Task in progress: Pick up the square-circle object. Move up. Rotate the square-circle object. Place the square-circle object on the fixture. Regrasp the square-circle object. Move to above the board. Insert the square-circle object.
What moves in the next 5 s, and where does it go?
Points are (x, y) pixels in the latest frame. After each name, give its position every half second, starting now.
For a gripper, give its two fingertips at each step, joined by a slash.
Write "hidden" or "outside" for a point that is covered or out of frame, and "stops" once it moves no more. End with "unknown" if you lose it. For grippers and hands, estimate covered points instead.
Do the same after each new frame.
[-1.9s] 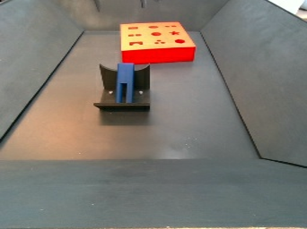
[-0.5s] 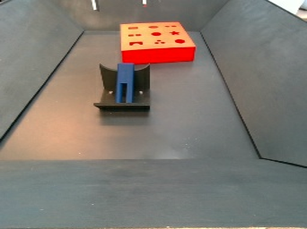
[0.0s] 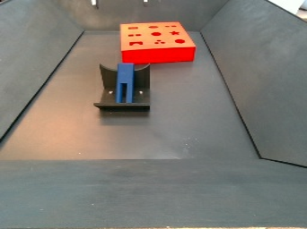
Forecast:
blue two-pronged square-circle peg: (125, 82) (125, 82) (125, 82) (125, 82) (125, 81) (121, 74) (118, 67) (110, 42) (101, 12) hidden hidden
gripper: (100, 7)/(143, 5) (99, 6)/(142, 3) (106, 34)/(146, 30) (109, 60)/(146, 56) (109, 77)/(144, 75) (109, 78)/(143, 75) (112, 68)/(128, 67) (102, 42)/(120, 41) (93, 11)/(112, 9) outside outside

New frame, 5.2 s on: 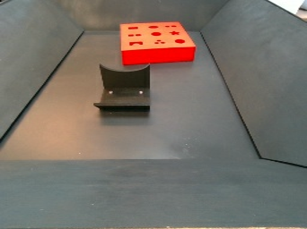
blue two-pronged square-circle peg: hidden hidden hidden hidden hidden hidden (168, 1) (169, 4) (170, 8) (171, 12) (172, 16)
gripper: outside outside outside outside outside outside outside outside (164, 5)/(174, 3) (164, 9)/(174, 8) (167, 14)/(177, 13)

